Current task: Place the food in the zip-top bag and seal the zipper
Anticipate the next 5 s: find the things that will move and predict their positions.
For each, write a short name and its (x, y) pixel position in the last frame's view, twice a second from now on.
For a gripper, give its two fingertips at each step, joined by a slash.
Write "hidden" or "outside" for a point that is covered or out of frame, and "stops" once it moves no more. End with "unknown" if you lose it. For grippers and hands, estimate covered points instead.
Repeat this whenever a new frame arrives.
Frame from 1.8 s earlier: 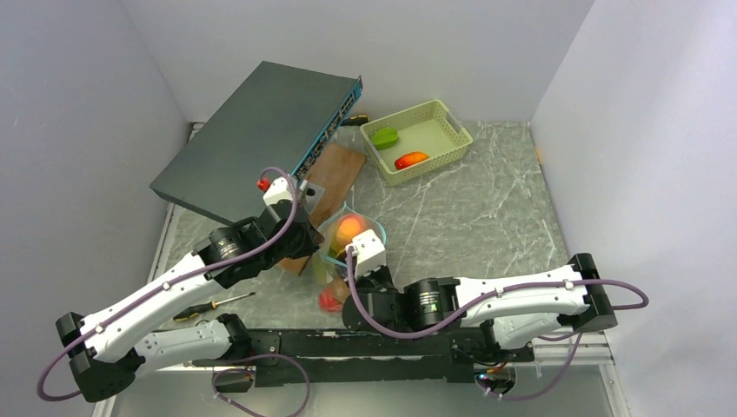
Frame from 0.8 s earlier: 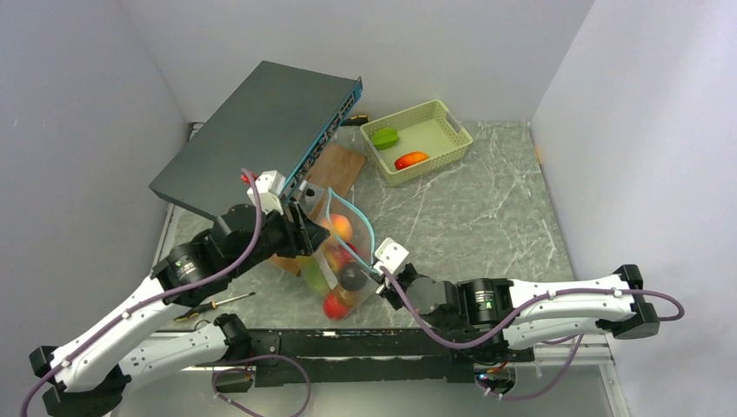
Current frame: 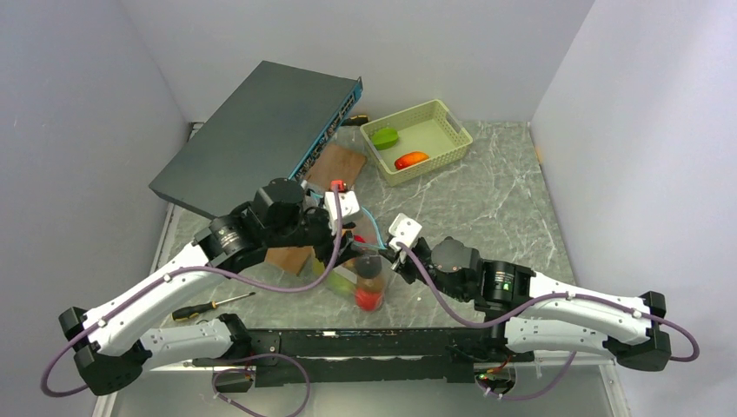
robot's left gripper: (355, 227)/(363, 252) (368, 241)/(370, 251) (360, 244)/(360, 244) (362, 243)/(362, 243) (361, 245)/(361, 245) (360, 247)/(360, 247) (366, 223)/(374, 243) (380, 238)/(383, 256) (380, 242)/(383, 254) (384, 241)/(385, 249) (386, 243)/(387, 249)
robot's right gripper: (381, 248)/(382, 247) (380, 250)/(380, 249) (378, 259)/(395, 240) (377, 239)/(379, 237) (372, 241)/(380, 230) (369, 250)/(370, 246) (371, 251)/(371, 250) (374, 252)/(374, 252) stops

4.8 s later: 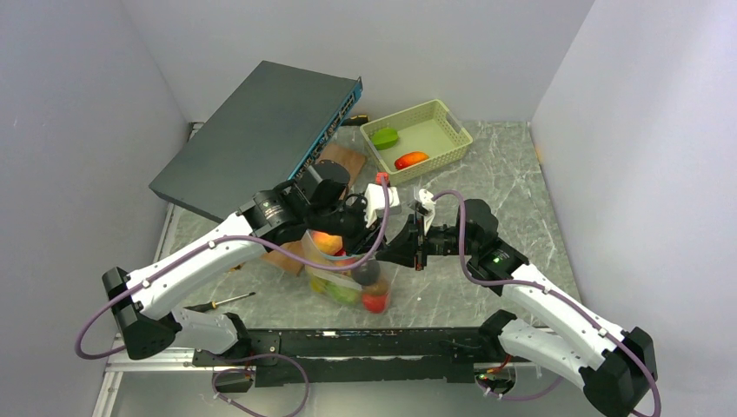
clear zip-top bag of toy fruit: (348, 268) (348, 268) (348, 268) (356, 267) (349, 269) (349, 271) (366, 268) (403, 260) (409, 254) (417, 246) (423, 250)
robot's left gripper: (386, 243)/(387, 249) (385, 244)/(386, 249) (385, 247)/(385, 247) (377, 241)/(377, 241) (364, 249)/(364, 249) (365, 252)/(365, 252) (366, 246)/(366, 246) (357, 248)/(357, 248) (349, 243)/(355, 261) (336, 223)/(353, 256) (316, 209)/(337, 243)
robot's right gripper: (376, 255)/(376, 255) (376, 255)/(376, 255) (376, 253)/(376, 252) (395, 241)/(395, 241) (380, 258)/(383, 246) (371, 258)/(371, 255) (391, 241)/(391, 241) (446, 222)/(446, 222) (441, 224)/(441, 223) (452, 214)/(453, 215) (472, 242)/(475, 243)

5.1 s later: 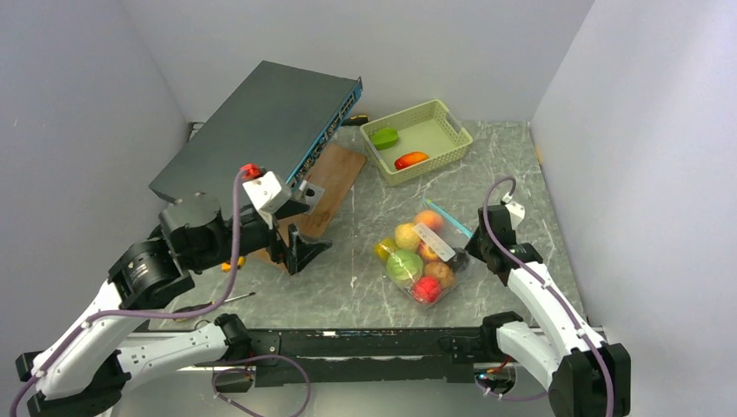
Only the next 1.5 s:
robot's left gripper: (310, 207)/(332, 241) (279, 199)/(305, 231) (207, 182)/(239, 210) (159, 185)/(193, 209)
robot's right gripper: (471, 243)/(476, 246) (471, 216)/(495, 227) (498, 186)/(536, 192) (541, 184)/(583, 196)

